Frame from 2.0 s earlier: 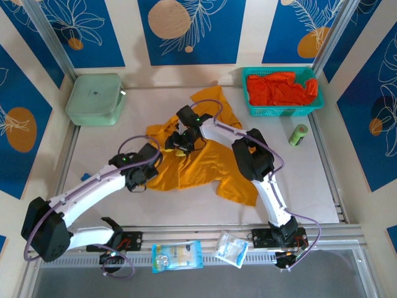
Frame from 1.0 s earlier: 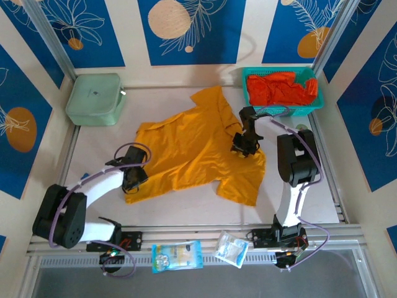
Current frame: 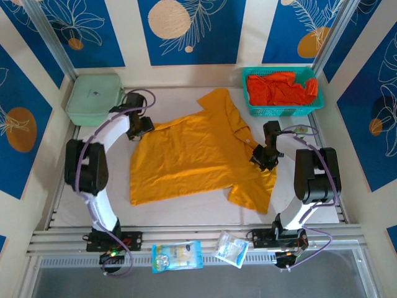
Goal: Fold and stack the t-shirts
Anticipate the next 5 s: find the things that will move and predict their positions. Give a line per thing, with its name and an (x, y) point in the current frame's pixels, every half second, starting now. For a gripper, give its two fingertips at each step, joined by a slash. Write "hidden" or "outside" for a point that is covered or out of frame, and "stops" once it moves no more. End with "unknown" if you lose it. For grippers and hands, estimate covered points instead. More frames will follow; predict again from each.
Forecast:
orange t-shirt: (204, 154) (204, 154) (204, 154) (201, 153) (198, 154) (198, 155) (198, 155) (198, 155) (197, 155) (196, 156) (193, 156)
robot's left gripper: (136, 135)/(148, 129) (146, 132)/(157, 128) (153, 127)/(153, 127) (144, 114)/(144, 114) (139, 109)/(140, 109) (139, 109)/(151, 109) (135, 143)/(148, 142) (141, 163)/(153, 161) (136, 168)/(148, 166) (124, 174)/(137, 172) (121, 173)/(134, 171)
robot's right gripper: (254, 165)/(258, 168) (253, 165)/(257, 168) (251, 165)/(255, 168) (249, 165)/(252, 168) (247, 165)/(251, 167) (246, 165)/(250, 167) (247, 146)/(256, 150) (251, 144)/(262, 146) (255, 151)/(267, 151) (263, 151)/(263, 151) (269, 164)/(273, 167)

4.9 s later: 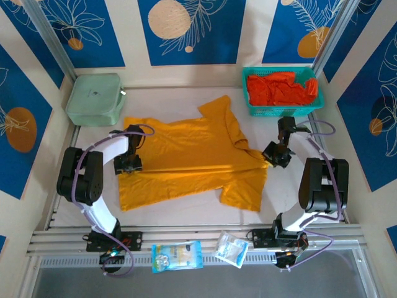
robot's left gripper: (121, 173)/(133, 172) (117, 169)/(133, 167) (125, 159)/(144, 157) (134, 187)/(153, 185) (136, 186)/(154, 184) (137, 188)/(154, 185) (137, 188)/(154, 185) (132, 181)/(151, 180) (150, 133)/(168, 134) (148, 131)/(164, 131) (146, 129)/(162, 128)
robot's right gripper: (270, 163)/(270, 163) (250, 143)/(261, 147) (226, 138)/(234, 136) (231, 140)/(237, 138) (232, 143)/(237, 142) (236, 136)/(236, 136) (256, 118)/(261, 115) (257, 131)/(263, 129) (262, 164)/(262, 164) (262, 164)/(263, 164) (269, 179)/(269, 179)

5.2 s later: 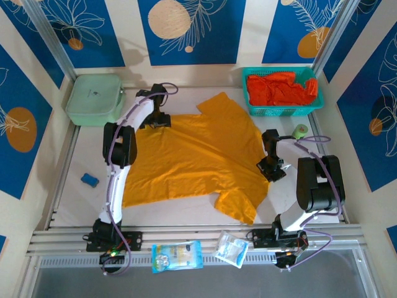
orange t-shirt: (198, 157) (199, 156) (199, 154) (199, 153) (199, 153) (198, 152) (199, 149) (200, 145) (200, 145) (200, 145) (200, 150)
robot's left gripper: (147, 128)/(165, 127) (134, 127)/(156, 126) (131, 167)/(151, 165) (132, 152)/(151, 152) (124, 146)/(145, 146) (130, 174)/(145, 174) (131, 168)/(146, 168) (130, 159)/(144, 159) (127, 133)/(146, 133) (139, 131)/(154, 131) (136, 143)/(151, 142)
robot's right gripper: (269, 179)/(269, 179) (259, 157)/(259, 157) (250, 157)/(250, 157) (255, 154)/(255, 154) (256, 150)/(256, 150) (252, 175)/(253, 175) (251, 165)/(251, 165) (251, 156)/(251, 156) (237, 124)/(240, 125) (221, 119)/(231, 118) (227, 133)/(236, 133)

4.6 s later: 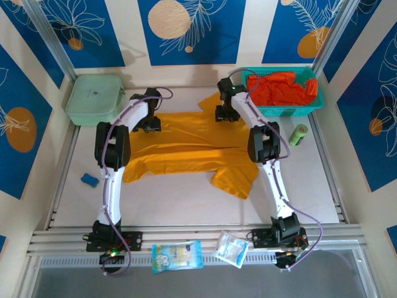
orange t-shirt: (200, 145) (200, 151) (200, 155) (200, 155) (200, 155) (200, 155) (200, 155) (199, 154) (198, 157) (195, 160) (193, 163)
robot's left gripper: (139, 131)/(154, 131) (136, 145)/(151, 144) (134, 149)/(150, 149) (127, 122)/(140, 121) (134, 121)/(145, 122) (136, 124)/(146, 126) (143, 124)/(144, 124) (133, 130)/(133, 130) (127, 135)/(127, 135) (122, 133)/(122, 133) (122, 134)/(122, 134)
robot's right gripper: (221, 121)/(231, 120) (228, 136)/(237, 136) (230, 140)/(239, 140) (230, 130)/(240, 131) (229, 140)/(239, 141) (229, 143)/(239, 143) (228, 146)/(237, 146) (224, 125)/(233, 124) (226, 130)/(232, 129) (221, 150)/(227, 149) (222, 114)/(230, 113)

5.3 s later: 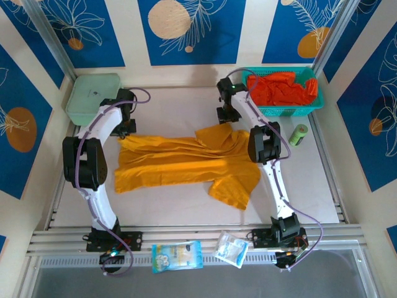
orange t-shirt: (193, 163) (193, 163) (192, 162) (190, 149) (188, 120) (187, 149) (189, 163) (189, 151) (187, 144) stops
robot's left gripper: (123, 134)/(123, 134) (124, 134)/(124, 134) (124, 134)/(125, 134) (117, 112)/(118, 112) (85, 87)/(85, 87) (33, 112)/(34, 112) (44, 95)/(44, 95) (109, 104)/(109, 104) (120, 98)/(120, 98) (120, 106)/(120, 106) (114, 109)/(114, 109)
robot's right gripper: (225, 122)/(232, 121) (225, 126)/(231, 125) (227, 124)/(227, 124) (235, 94)/(235, 94) (285, 70)/(285, 70) (342, 103)/(342, 103) (323, 74)/(323, 74) (250, 67)/(250, 67) (226, 98)/(226, 98) (232, 87)/(232, 87) (239, 92)/(239, 92)

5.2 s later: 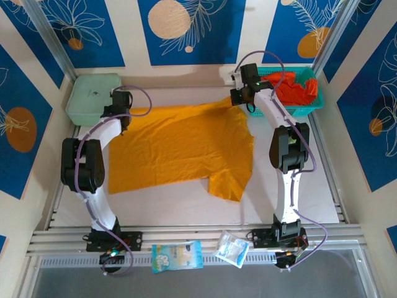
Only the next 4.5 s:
robot's left gripper: (112, 112)/(112, 112) (109, 113)/(110, 113) (112, 127)/(112, 127) (107, 142)/(116, 141) (91, 140)/(113, 136) (86, 132)/(109, 128) (88, 133)/(111, 129) stops
robot's right gripper: (238, 98)/(238, 98) (236, 100)/(236, 100) (237, 111)/(237, 111) (237, 131)/(240, 131) (232, 135)/(240, 134) (219, 119)/(225, 118) (208, 122)/(214, 120) stops

